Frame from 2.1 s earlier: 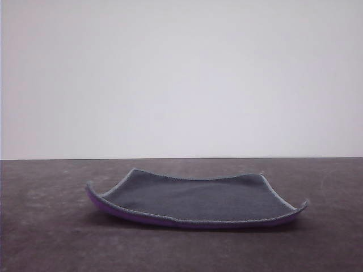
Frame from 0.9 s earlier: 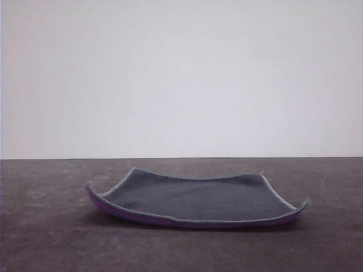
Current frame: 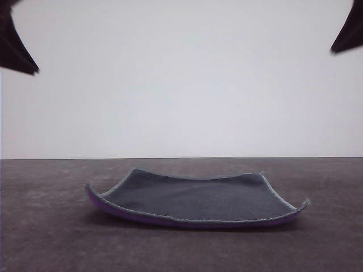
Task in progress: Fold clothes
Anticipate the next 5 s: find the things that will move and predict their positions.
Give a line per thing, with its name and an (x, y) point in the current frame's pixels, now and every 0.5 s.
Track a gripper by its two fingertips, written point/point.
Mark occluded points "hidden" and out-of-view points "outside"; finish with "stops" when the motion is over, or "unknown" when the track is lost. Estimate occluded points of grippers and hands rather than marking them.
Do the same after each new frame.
purple and grey cloth: (196, 202) (196, 202) (196, 202) (196, 202) (196, 202) (196, 202) (196, 201) (195, 198) (193, 195) (192, 193) (192, 200)
robot's left gripper: (33, 69)/(34, 68) (55, 105)/(55, 104) (49, 109)/(65, 99) (78, 131)/(92, 121) (108, 172)/(120, 162) (130, 183)/(142, 173) (142, 181)/(151, 174) (147, 177)/(147, 177) (142, 178)/(142, 178) (126, 170)/(126, 170) (122, 175)/(122, 174)
robot's right gripper: (330, 47)/(330, 47) (315, 96)/(315, 96) (301, 89)/(324, 102) (283, 108)/(304, 123) (252, 156)/(272, 171) (241, 166)/(260, 182) (241, 172)/(249, 179) (242, 171)/(242, 171) (246, 170)/(246, 170) (257, 171)/(257, 171) (263, 164)/(267, 175)

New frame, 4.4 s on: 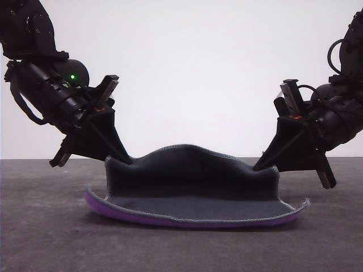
purple and grey cloth: (192, 192) (192, 199) (193, 206) (193, 206) (194, 206) (194, 206) (193, 206) (162, 199) (147, 190) (135, 189) (142, 196)
robot's left gripper: (130, 168)/(130, 168) (121, 174)/(121, 174) (110, 187)/(128, 161) (98, 138)/(114, 114) (55, 110)/(73, 89) stops
robot's right gripper: (254, 170)/(255, 170) (265, 170)/(266, 172) (258, 151)/(267, 174) (287, 119)/(301, 143) (351, 117)/outside (291, 185)/(314, 207) (262, 207)/(262, 207) (194, 166)/(194, 166) (154, 144)/(154, 144) (126, 146)/(127, 148) (114, 130)/(133, 160)

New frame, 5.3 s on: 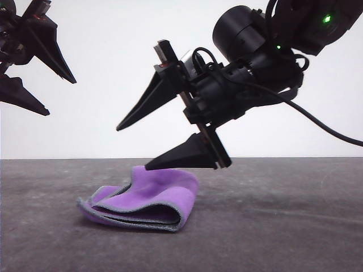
robot's left gripper: (52, 111)/(70, 89) (31, 109)/(52, 90) (10, 82)/(32, 66) (20, 77)/(20, 77) (21, 77)/(21, 76) outside outside outside outside stops
robot's right gripper: (124, 133)/(143, 161) (241, 103)/(264, 115) (350, 63)/outside outside outside outside outside outside outside outside outside

